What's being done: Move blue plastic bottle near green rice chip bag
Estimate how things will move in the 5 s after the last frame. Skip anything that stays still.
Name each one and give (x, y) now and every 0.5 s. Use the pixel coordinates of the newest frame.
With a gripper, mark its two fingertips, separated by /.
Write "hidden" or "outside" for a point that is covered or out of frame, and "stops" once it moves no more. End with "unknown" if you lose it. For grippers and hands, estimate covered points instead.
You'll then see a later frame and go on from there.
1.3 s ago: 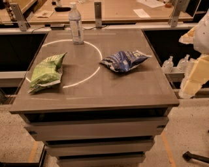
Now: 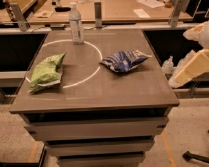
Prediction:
robot gripper: (172, 85)/(172, 80) (156, 74)/(157, 69) (141, 62)/(141, 58) (125, 54)/(126, 50) (108, 50)/(110, 47) (97, 48)/(98, 44) (93, 46)/(95, 42) (86, 41)/(89, 37) (75, 35)/(79, 30) (66, 31)/(72, 26) (64, 29)/(71, 23)

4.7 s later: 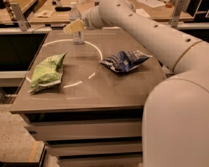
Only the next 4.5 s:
clear plastic bottle with blue label: (76, 24) (76, 24) (76, 24) (77, 23) (78, 21) (79, 20) (78, 22) (84, 18) (89, 9) (84, 23)
robot gripper: (64, 31)/(71, 24) (64, 33)/(71, 27) (67, 45)/(72, 36) (69, 37)/(74, 30) (72, 30)/(76, 24) (74, 26)/(77, 21) (74, 27)/(75, 22) (78, 24)/(80, 18) (83, 14)/(85, 9) (77, 30)/(79, 25)

